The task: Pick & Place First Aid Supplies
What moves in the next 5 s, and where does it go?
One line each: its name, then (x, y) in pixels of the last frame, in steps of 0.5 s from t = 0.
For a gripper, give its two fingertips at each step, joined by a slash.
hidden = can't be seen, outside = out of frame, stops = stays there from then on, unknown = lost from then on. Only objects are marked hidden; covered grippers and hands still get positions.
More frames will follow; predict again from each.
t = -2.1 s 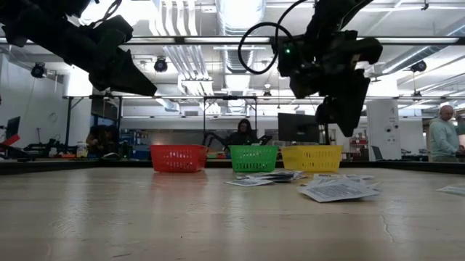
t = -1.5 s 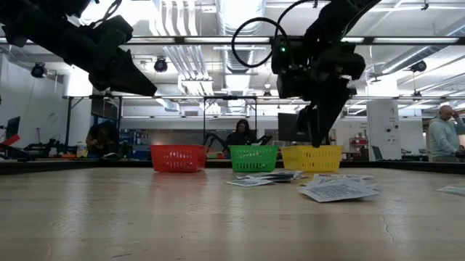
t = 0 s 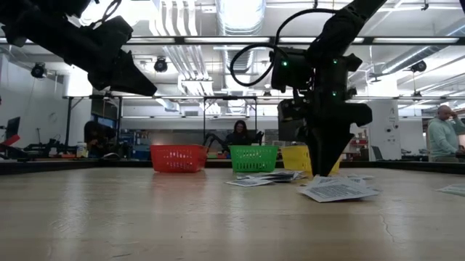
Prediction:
small white first aid packet: (328, 178) (327, 177) (323, 171) (307, 147) (292, 123) (259, 83) (251, 62) hidden hidden hidden hidden
robot's right gripper: (328, 183)/(321, 183) (316, 175)/(313, 175) (318, 173)/(318, 173) (311, 157)/(311, 157) (300, 119)/(300, 119) (259, 71)/(259, 71) (253, 54)/(253, 54) (244, 75)/(244, 75) (247, 97)/(247, 97) (288, 106)/(288, 106) (282, 110)/(281, 110)

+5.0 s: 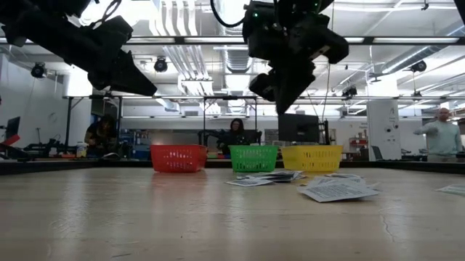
white packet with blue stripes: (249, 182) (249, 182) (249, 182) (249, 182) (249, 182) (249, 182) (248, 181) (242, 178) (232, 174) (206, 100) (193, 16)
robot's left gripper: (151, 93)/(154, 91) (151, 93)/(154, 91) (151, 94)/(154, 92) (149, 98)/(152, 97) (148, 87)/(151, 84) (141, 86)/(141, 81) (131, 105)/(129, 101) stops
robot's right gripper: (282, 110)/(281, 110) (263, 108)/(263, 108) (259, 114)/(248, 118) (250, 132)/(233, 138) (253, 153)/(237, 156) (253, 174)/(239, 173) (264, 192)/(252, 191) (258, 185)/(253, 185) (237, 165)/(236, 165) (207, 107)/(207, 107) outside

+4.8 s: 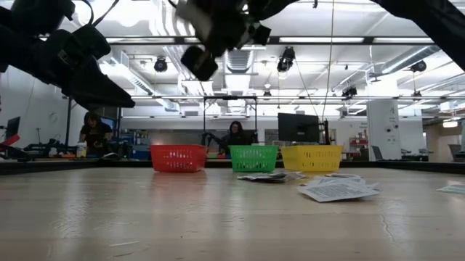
white packet with blue stripes: (193, 16) hidden hidden (280, 112) (271, 111) (241, 114) (245, 127) (254, 144) hidden hidden hidden
robot's right gripper: (199, 25)/(199, 25) outside (209, 69)/(209, 69) (284, 104)/(284, 104) (283, 109)/(283, 109) (246, 108)/(246, 108) (248, 122)/(248, 122) (256, 139)/(256, 139) (258, 147)/(258, 147) (257, 146)/(256, 146) (270, 120)/(269, 122)

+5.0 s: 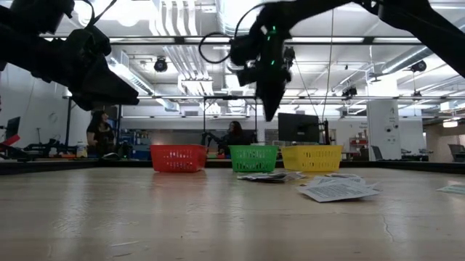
robot's right gripper: (270, 120)/(269, 122) (288, 85)/(287, 91) (306, 77)/(304, 82) (333, 81)/(329, 86) (362, 108)/(358, 112) (375, 120)/(369, 123) (374, 120)/(368, 123) (374, 120)/(370, 123) (364, 128)/(359, 131) (349, 158)/(341, 161) (357, 179)/(348, 179)

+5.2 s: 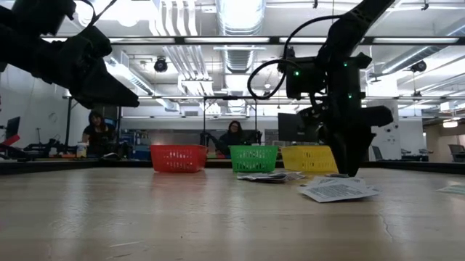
white packet with dark label: (342, 177) (340, 173) (331, 122) hidden hidden (265, 94) (254, 121) (253, 142) (251, 148) hidden hidden
robot's right gripper: (353, 179)/(346, 178) (350, 177)/(347, 176) (343, 143)/(343, 143) outside (309, 15)/(309, 15) (267, 91)/(267, 91) (258, 121)/(258, 121) (252, 141)/(252, 141) (254, 142)/(254, 144) (254, 110)/(255, 113) (276, 68)/(274, 73)

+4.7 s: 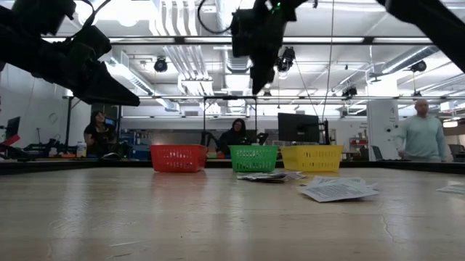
white and blue wipe packet: (288, 175) (288, 175) (288, 175) (288, 175) (288, 175) (287, 174) (286, 173) (290, 171) (294, 161) (289, 123) (277, 61)
robot's right gripper: (256, 89)/(255, 93) (292, 61)/(290, 67) (330, 81)/(326, 86) (315, 123)/(306, 126) (293, 157)/(283, 157) (294, 179)/(285, 179) (293, 177)/(290, 177) (298, 172)/(298, 172) (304, 162)/(304, 162) (295, 125)/(295, 125) (275, 59)/(275, 59)

